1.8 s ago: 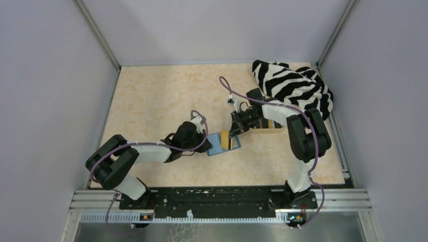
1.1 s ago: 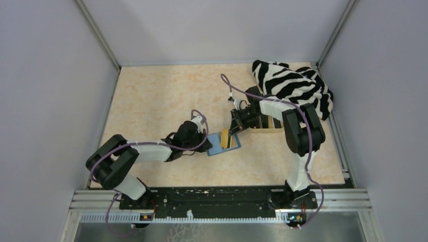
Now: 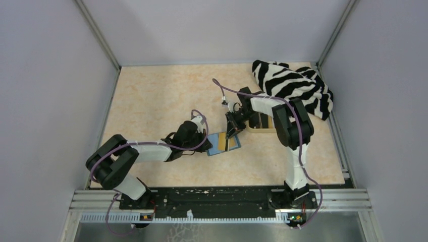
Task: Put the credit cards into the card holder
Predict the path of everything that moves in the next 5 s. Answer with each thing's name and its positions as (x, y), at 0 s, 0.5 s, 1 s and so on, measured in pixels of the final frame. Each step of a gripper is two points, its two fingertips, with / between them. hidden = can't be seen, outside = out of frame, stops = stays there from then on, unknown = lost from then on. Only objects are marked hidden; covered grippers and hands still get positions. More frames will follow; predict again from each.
gold credit card: (224, 142) (224, 142) (223, 142) (222, 142) (219, 142) (218, 142) (218, 141) (217, 141) (216, 141) hidden (214, 139)
robot's left gripper: (211, 145)/(211, 145) (211, 145)/(211, 145) (211, 145)/(211, 145) (211, 145)/(211, 145) (211, 145)/(211, 145) (215, 142)/(215, 142) (221, 145)/(221, 145) (228, 138)/(228, 138) (225, 138)/(225, 138) (219, 139)/(219, 139) (217, 136)/(218, 136)
robot's right gripper: (227, 139)/(227, 139) (226, 139)/(226, 139) (224, 140)/(224, 140) (223, 140)/(223, 140) (220, 140)/(221, 140) (218, 140)/(219, 140) (217, 138)/(219, 137) (217, 138)/(219, 137) (217, 138)/(219, 137) (216, 137)/(219, 136) (219, 130)/(222, 129)

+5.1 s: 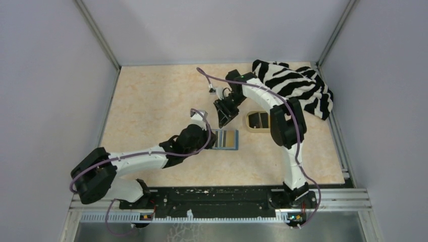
blue card holder: (222, 140) (222, 140) (222, 140) (222, 140) (222, 140) (222, 140) (222, 140) (222, 140) (225, 139) (228, 138) (232, 137)
gold credit card: (214, 139) (214, 139) (214, 139) (214, 139) (214, 139) (214, 139) (214, 139) (214, 139) (217, 140) (221, 140) (226, 139)
robot's left gripper: (214, 136)/(217, 136) (197, 132)/(213, 137) (199, 137)/(214, 144) (200, 136)/(212, 139) (203, 136)/(211, 137) (205, 138)/(212, 138) (206, 139)/(212, 139) (207, 140)/(212, 140) (211, 140)/(214, 141) (215, 140)/(219, 140) (220, 140)/(223, 139)
robot's right gripper: (220, 128)/(223, 126) (224, 116)/(227, 113) (222, 122)/(226, 106) (225, 138)/(226, 129) (222, 136)/(222, 134) (223, 139)/(223, 137) (220, 138)/(220, 138) (219, 140)/(219, 139) (219, 139)/(219, 138) (219, 137)/(219, 136) (223, 130)/(224, 129)

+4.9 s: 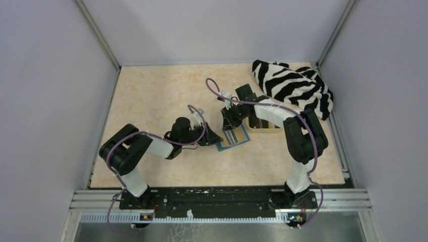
gold credit card: (225, 139) (227, 136) (229, 134) (234, 132) (238, 133) stops
robot's left gripper: (219, 140)/(223, 140) (223, 135)/(227, 135) (227, 133)/(231, 132) (230, 131)/(234, 130) (233, 128)/(234, 128) (217, 94)/(227, 103) (207, 106)/(216, 111) stops
robot's right gripper: (223, 130)/(224, 129) (224, 130)/(227, 127) (228, 125)/(233, 121) (233, 117)/(238, 114) (243, 105)/(249, 102) (260, 101)/(266, 99) (263, 114)/(269, 115) (264, 116)/(269, 117) (262, 116)/(263, 116) (259, 118)/(261, 119) (260, 118)/(260, 118)

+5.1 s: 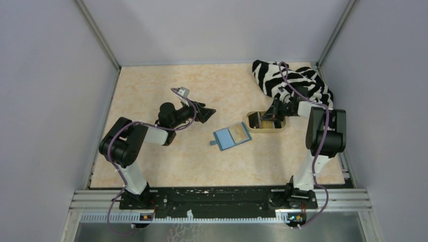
black credit card: (261, 120) (267, 117) (270, 114) (266, 111) (251, 113) (244, 118) (238, 119) (232, 121) (230, 126) (227, 130) (223, 135)
robot's left gripper: (205, 105)/(215, 110) (205, 105)/(215, 110) (212, 110)/(218, 115) (225, 118)/(227, 118) (241, 122)/(242, 122) (242, 121)/(242, 121) (234, 124)/(234, 124) (233, 123)/(233, 123) (226, 123)/(226, 125) (224, 128)/(224, 129) (221, 133)/(221, 133)
robot's right gripper: (261, 118)/(261, 118) (269, 114)/(269, 114) (275, 110)/(275, 110) (272, 107)/(272, 107) (256, 108)/(256, 108) (246, 115)/(246, 115) (243, 117)/(247, 115) (235, 125)/(236, 123) (234, 128)/(234, 128) (231, 134)/(231, 134) (233, 135)/(234, 131)

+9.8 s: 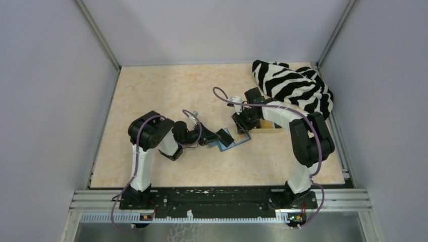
black credit card: (225, 138) (227, 137) (229, 137) (232, 137) hidden hidden hidden hidden hidden hidden (241, 132)
robot's left gripper: (221, 137)/(221, 137) (223, 136)/(223, 136) (226, 136)/(226, 136) (227, 137)/(227, 137) (229, 136)/(229, 136) (230, 134)/(230, 134) (230, 134)/(230, 134) (230, 134)/(230, 134) (230, 134)/(230, 134) (230, 134)/(230, 134) (222, 127)/(223, 127)
robot's right gripper: (239, 133)/(242, 129) (239, 133)/(242, 129) (239, 133)/(242, 130) (239, 133)/(242, 130) (239, 133)/(242, 130) (238, 128)/(241, 123) (223, 144)/(223, 143) (228, 139)/(228, 139) (233, 135)/(233, 135) (236, 131)/(236, 131) (231, 134)/(232, 133)

